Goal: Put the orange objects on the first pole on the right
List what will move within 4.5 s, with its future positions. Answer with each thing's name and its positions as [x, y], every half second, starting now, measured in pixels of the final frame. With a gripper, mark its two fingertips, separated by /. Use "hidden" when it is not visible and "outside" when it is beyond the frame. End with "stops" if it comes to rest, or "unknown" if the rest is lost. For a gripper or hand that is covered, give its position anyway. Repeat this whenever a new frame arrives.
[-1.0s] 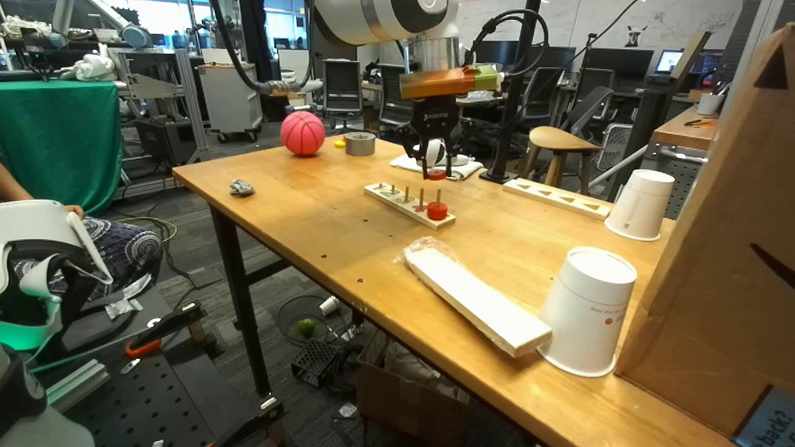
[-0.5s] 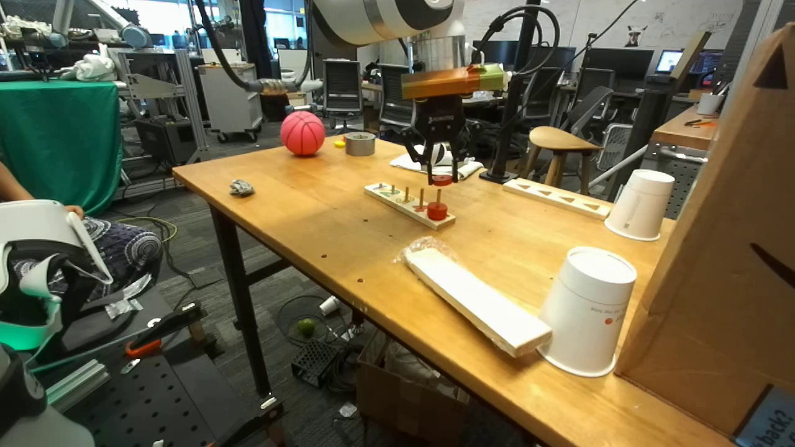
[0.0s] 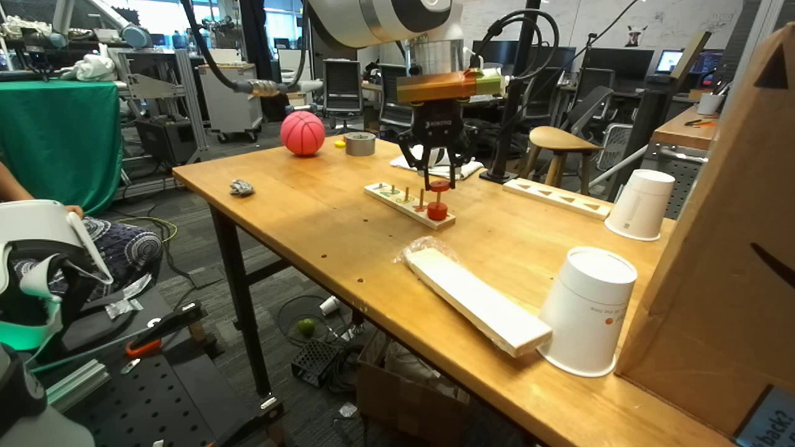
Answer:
orange ring: [440, 185] [437, 188] [437, 189] [436, 189] [436, 189] [437, 188] [439, 191] [439, 197] stops
gripper: [451, 188]/[429, 190] [449, 191]/[427, 193] [449, 191]/[427, 193] [449, 191]/[427, 193] [447, 191]/[426, 193] [448, 190]/[427, 192] [451, 194]/[429, 195] [453, 193]/[427, 195] [469, 144]/[421, 150] unknown

